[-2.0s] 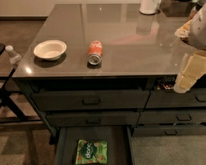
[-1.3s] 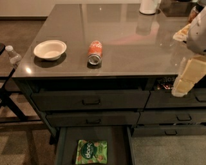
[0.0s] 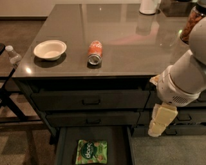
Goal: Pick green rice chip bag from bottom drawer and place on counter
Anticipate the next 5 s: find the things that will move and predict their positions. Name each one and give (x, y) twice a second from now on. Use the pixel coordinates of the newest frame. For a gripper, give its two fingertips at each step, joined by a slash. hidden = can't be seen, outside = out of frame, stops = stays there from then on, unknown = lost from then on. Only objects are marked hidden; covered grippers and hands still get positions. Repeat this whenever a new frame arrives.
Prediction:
robot gripper: (150, 80)/(154, 134) (141, 101)/(141, 150) (132, 121)/(128, 164) (129, 124)/(125, 164) (123, 127)/(118, 164) (117, 129)/(112, 164) (114, 132)/(108, 164) (111, 138)/(103, 164) (110, 140)/(102, 164) (107, 140)/(99, 164) (104, 141)/(97, 164)

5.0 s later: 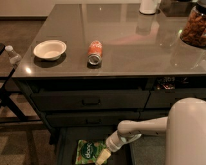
green rice chip bag: (92, 152) (92, 152) (92, 152) (92, 152) (92, 152) (92, 152) (92, 152) (92, 151) (91, 151) (90, 153) (86, 158)
robot gripper: (104, 141)/(97, 164) (103, 141)/(96, 163) (102, 142)/(95, 164) (100, 140)/(92, 164) (99, 141)/(92, 164) (98, 141)/(92, 164) (98, 142)/(92, 164) (98, 142)/(92, 164) (97, 143)/(91, 164) (95, 146)/(91, 164) (90, 151)/(90, 163)

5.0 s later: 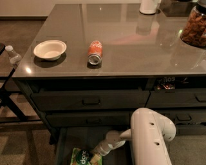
green rice chip bag: (86, 158) (86, 158) (86, 158) (88, 158) (91, 157) stops
robot gripper: (90, 151)/(90, 163) (91, 152)/(91, 162) (91, 152)/(91, 162) (91, 151)/(91, 158) (91, 151)/(92, 155) (91, 150)/(92, 152) (91, 150)/(92, 152) (92, 148)/(91, 154) (96, 142)/(90, 160) (98, 138)/(89, 164) (98, 138)/(89, 164)

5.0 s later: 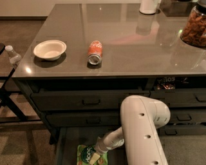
robot gripper: (98, 138)/(89, 164) (98, 139)/(90, 164) (99, 141)/(92, 164) (98, 141)/(91, 164) (96, 141)/(90, 164) (94, 143)/(90, 164) (93, 144)/(89, 164) (92, 145)/(89, 164) stops

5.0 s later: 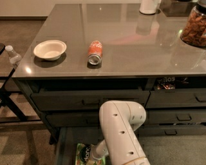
green rice chip bag: (90, 155) (91, 154) (92, 153) (95, 153) (98, 151) (102, 150) (108, 148) (111, 146) (114, 145) (119, 142) (121, 138)
robot gripper: (91, 146)/(87, 164) (92, 145)/(88, 164) (94, 144)/(88, 162) (96, 143)/(90, 161) (100, 142)/(94, 161) (104, 140)/(97, 160) (109, 138)/(101, 157) (113, 136)/(105, 156) (116, 134)/(108, 155) (120, 131)/(111, 152) (123, 127)/(113, 149)

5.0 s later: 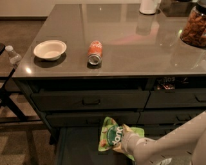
green rice chip bag: (121, 138) (122, 138) (122, 136) (125, 133) (129, 128) (135, 121) (139, 116) (147, 103) (156, 90) (162, 75) (162, 59)
robot gripper: (123, 127)/(113, 149) (124, 125)/(113, 148) (124, 123)/(114, 147) (127, 120)/(116, 144) (131, 114)/(120, 140) (137, 106)/(125, 133) (141, 101)/(127, 129) (149, 88)/(135, 116) (158, 74)/(143, 103) (164, 60)/(148, 89) (165, 44)/(150, 72)

